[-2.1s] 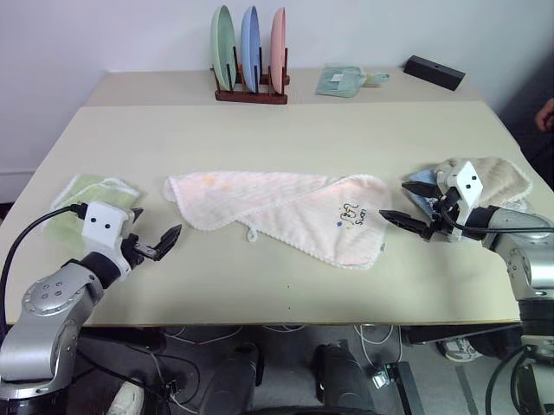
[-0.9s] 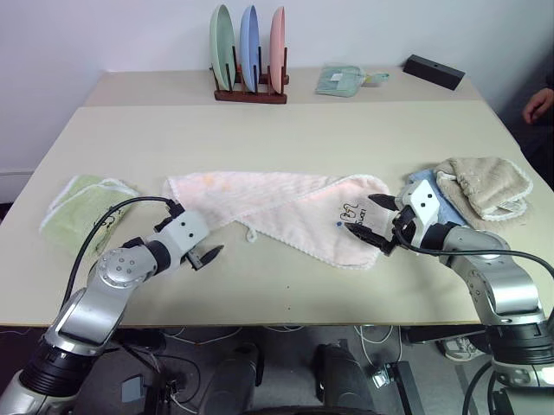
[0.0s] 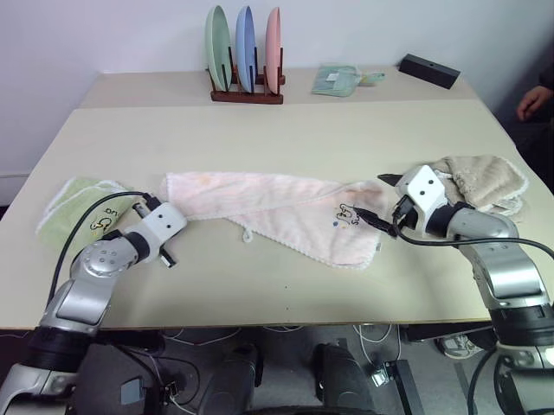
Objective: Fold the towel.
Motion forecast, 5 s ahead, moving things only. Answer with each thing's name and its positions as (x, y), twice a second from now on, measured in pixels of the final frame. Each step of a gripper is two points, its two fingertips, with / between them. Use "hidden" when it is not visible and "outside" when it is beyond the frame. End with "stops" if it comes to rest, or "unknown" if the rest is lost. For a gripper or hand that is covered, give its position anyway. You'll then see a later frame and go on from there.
pink towel: (286, 211) (280, 214) (271, 220) (266, 223) (272, 215) (275, 179) (254, 122) (264, 220) (265, 217) stops
left gripper: (179, 218)/(182, 220) (167, 224)/(170, 226) (159, 242)/(162, 244) (158, 246)/(161, 248) (158, 225)/(160, 228) (141, 168)/(142, 171) (108, 128)/(110, 131) (128, 247)/(130, 251) (144, 206)/(146, 209) (149, 197)/(155, 202) (147, 177)/(171, 190)
right gripper: (377, 176)/(352, 207) (368, 168)/(353, 204) (356, 180)/(352, 216) (353, 200)/(356, 232) (364, 177)/(364, 195) (380, 134)/(380, 138) (399, 106)/(399, 112) (395, 216)/(395, 224) (377, 188)/(374, 196) (371, 174)/(365, 186) (388, 158)/(374, 181)

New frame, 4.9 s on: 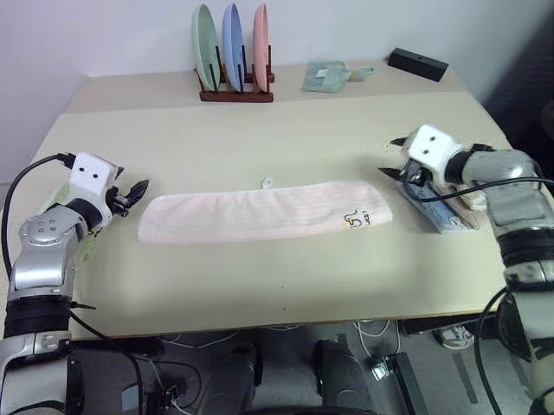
pink towel: (265, 214) (265, 214) (265, 214) (276, 209) (296, 215) (285, 216) (282, 216) (282, 217) (282, 217) (278, 216) (257, 210)
left gripper: (124, 168)/(149, 180) (241, 212)/(258, 233) (269, 221)/(285, 245) (267, 227)/(283, 250) (270, 220)/(285, 245) (262, 223)/(278, 246) (238, 214)/(257, 233) (222, 215)/(237, 229) (213, 220)/(221, 228) (202, 211)/(204, 217) (181, 194)/(183, 199)
right gripper: (390, 143)/(377, 169) (383, 218)/(360, 228) (357, 203)/(356, 207) (380, 199)/(379, 204) (360, 195)/(362, 201) (317, 212)/(307, 230) (325, 192)/(322, 200) (314, 192)/(310, 207) (301, 190)/(292, 223) (288, 191)/(277, 236) (288, 192)/(276, 237)

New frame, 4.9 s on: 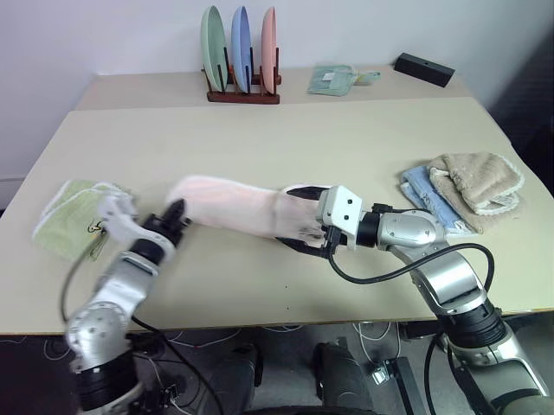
pink towel: (261, 211) (238, 207) (264, 214) (264, 214) (264, 214) (263, 217) (263, 216) (264, 216) (267, 209) (140, 187) (67, 198)
left gripper: (181, 200)/(183, 204) (183, 172)/(183, 176) (292, 221)/(293, 223) (260, 204)/(281, 217) (242, 201)/(245, 204) (236, 216)/(239, 218) (198, 213)/(200, 215) (230, 208)/(233, 212) (243, 205)/(245, 209) (120, 188)/(123, 191) (55, 214)/(58, 215)
right gripper: (287, 192)/(275, 238) (293, 193)/(281, 236) (313, 188)/(299, 227) (325, 187)/(312, 221) (273, 192)/(272, 195) (291, 216)/(287, 222) (325, 199)/(300, 216) (326, 185)/(301, 204) (323, 182)/(299, 204) (319, 191)/(296, 218) (314, 198)/(293, 227)

